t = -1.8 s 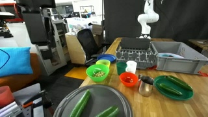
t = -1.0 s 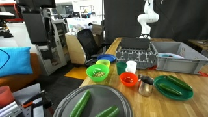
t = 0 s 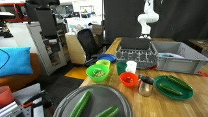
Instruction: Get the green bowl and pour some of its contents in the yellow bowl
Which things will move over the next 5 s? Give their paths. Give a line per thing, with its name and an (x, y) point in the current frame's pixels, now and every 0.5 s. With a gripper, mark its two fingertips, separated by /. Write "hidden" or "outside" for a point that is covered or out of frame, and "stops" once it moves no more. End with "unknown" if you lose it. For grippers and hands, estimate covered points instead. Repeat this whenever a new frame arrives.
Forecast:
gripper: (57, 51)/(57, 43) (70, 47)/(63, 40) (71, 47)/(64, 40) (73, 48)/(64, 41) (84, 55)/(73, 47) (86, 60)/(75, 51) (88, 61)/(78, 51) (99, 72)/(90, 62) (106, 82)/(98, 72) (108, 85)/(100, 75) (106, 83)/(101, 77)

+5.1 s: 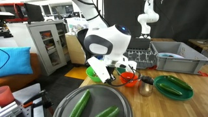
green bowl: (98, 73) (98, 74) (98, 71) (99, 68) (101, 62) (102, 58) (103, 59) (105, 60) (104, 59) (104, 57) (104, 56)
gripper: (106, 83)/(101, 77) (104, 81)/(104, 81) (106, 81)/(106, 80) (106, 73)/(106, 73) (108, 64)/(108, 64) (108, 58)/(107, 58) (108, 60)/(107, 59) (110, 58)/(109, 58) (109, 57)/(109, 57) (108, 54)/(108, 55) (108, 53)/(108, 53)

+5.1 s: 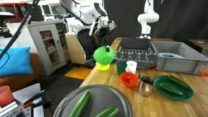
gripper: (108, 52)/(108, 52) (108, 50)/(108, 51) (109, 51)/(109, 52) (109, 49)/(109, 50) (109, 48)/(109, 48) (109, 47)/(109, 48) (109, 47)/(109, 47) (109, 47)/(108, 47) stops

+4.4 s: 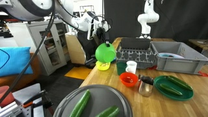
green bowl: (106, 53) (106, 52) (107, 52) (108, 51) (109, 51) (110, 51) (109, 53) (103, 57) (97, 61) (93, 64) (97, 69)
gripper: (109, 47)/(109, 47) (109, 46)/(109, 46) (111, 45)/(111, 45) (113, 47)/(112, 48) (115, 49)/(114, 49) (116, 51)/(115, 51) (115, 55)/(114, 55) (114, 60)/(114, 59) (94, 71)/(94, 70) (94, 73)/(94, 73) (99, 78)/(99, 78)

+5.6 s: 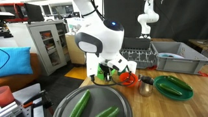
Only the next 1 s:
gripper: (105, 79)/(105, 79) (103, 82)/(101, 75) (97, 78)/(94, 66)

